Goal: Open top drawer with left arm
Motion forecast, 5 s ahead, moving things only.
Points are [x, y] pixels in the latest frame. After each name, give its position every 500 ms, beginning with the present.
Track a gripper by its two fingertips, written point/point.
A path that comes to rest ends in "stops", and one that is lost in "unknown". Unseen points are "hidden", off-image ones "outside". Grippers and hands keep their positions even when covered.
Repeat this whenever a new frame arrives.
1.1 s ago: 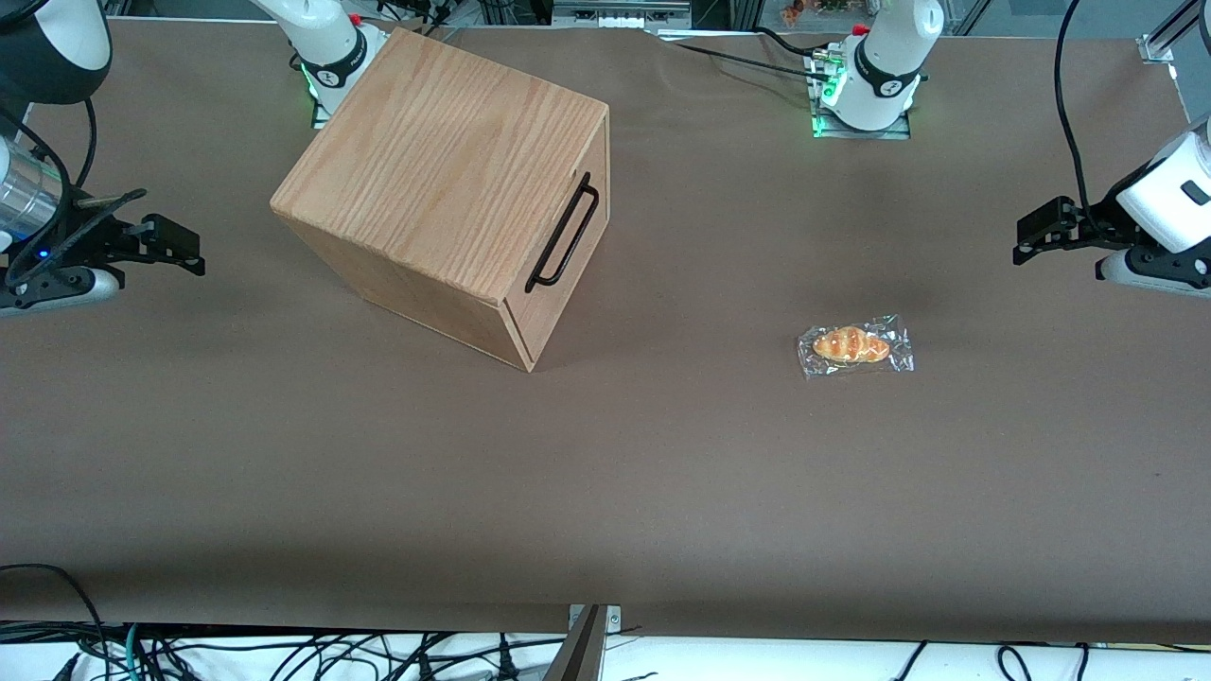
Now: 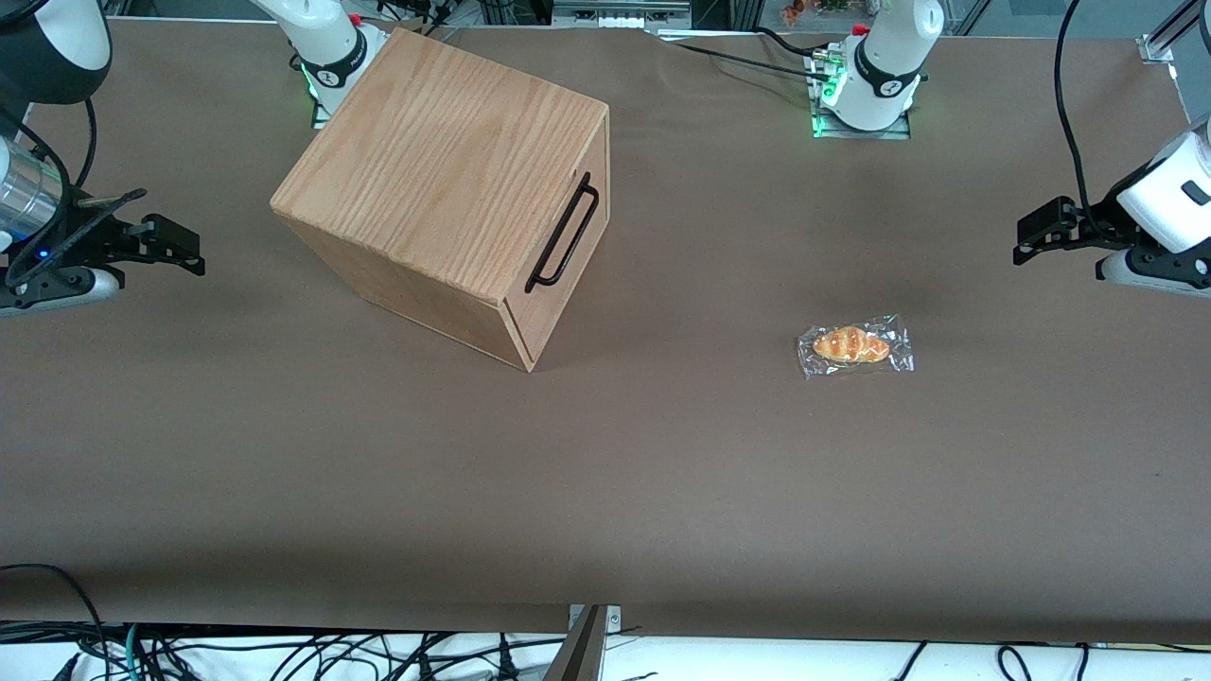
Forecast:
wooden top drawer with black handle: [473, 191] [473, 191] [473, 191] [473, 191] [473, 191] [473, 191] [473, 191] [473, 191] [476, 193] [511, 208] [541, 220]
gripper: [1018, 256]/[1096, 268] [1018, 256]/[1096, 268] [1018, 256]/[1096, 269] [986, 271]/[1050, 276] [819, 276]/[876, 289] [642, 239]/[697, 261] [583, 220]/[636, 246] [569, 234]/[620, 258] [568, 246]/[618, 269] [597, 278]/[649, 299] [624, 300]/[675, 320]

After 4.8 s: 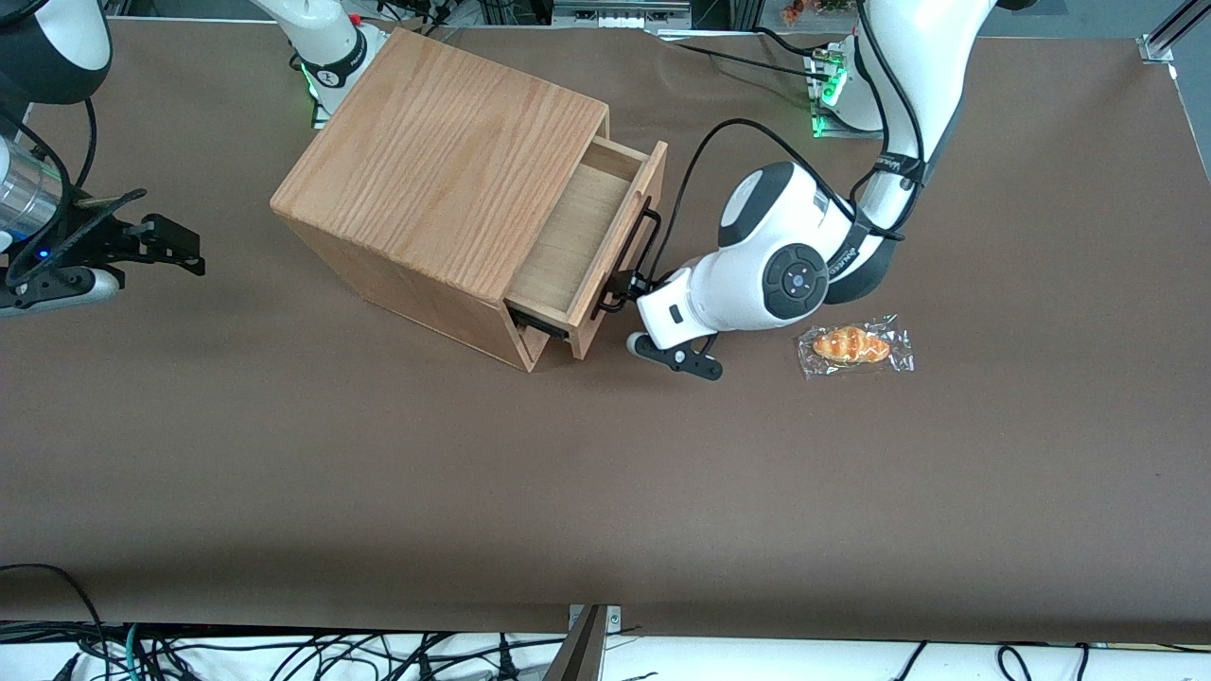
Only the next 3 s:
wooden top drawer with black handle: [536, 218] [553, 225] [569, 232] stops
gripper: [616, 294]/[667, 314] [631, 304]/[682, 324] [650, 312]/[700, 331] [664, 304]/[715, 324] [737, 325]/[789, 340] [889, 353]/[946, 362] [958, 334]/[1025, 339]

